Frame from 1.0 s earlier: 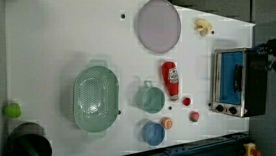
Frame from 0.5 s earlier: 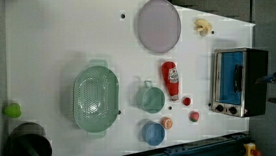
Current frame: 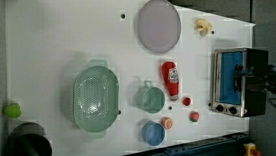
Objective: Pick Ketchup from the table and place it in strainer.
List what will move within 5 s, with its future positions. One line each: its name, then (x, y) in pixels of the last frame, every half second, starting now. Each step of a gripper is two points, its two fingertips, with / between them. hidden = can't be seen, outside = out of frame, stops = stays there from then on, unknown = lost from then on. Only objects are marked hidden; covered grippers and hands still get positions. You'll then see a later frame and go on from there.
red ketchup bottle: (171, 79) (171, 79) (171, 79) (171, 79) (171, 79) (174, 76) (194, 74) (203, 74) (164, 87) (133, 96) (114, 99)
robot gripper: (234, 74)/(246, 87) (196, 79)/(211, 79) (183, 80)/(196, 79) (172, 83)/(184, 83) (164, 86)/(175, 85) (167, 84)/(176, 84) (186, 84)/(195, 84) (193, 85)/(204, 87) (154, 100)/(165, 102) (122, 106)/(134, 107) (102, 106)/(114, 107)

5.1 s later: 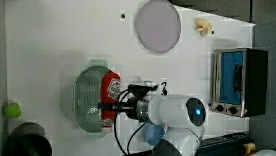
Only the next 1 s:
red ketchup bottle: (110, 100) (95, 98) (95, 98)
robot gripper: (98, 106)/(110, 106) (99, 104)/(117, 106) (135, 94)/(154, 97)

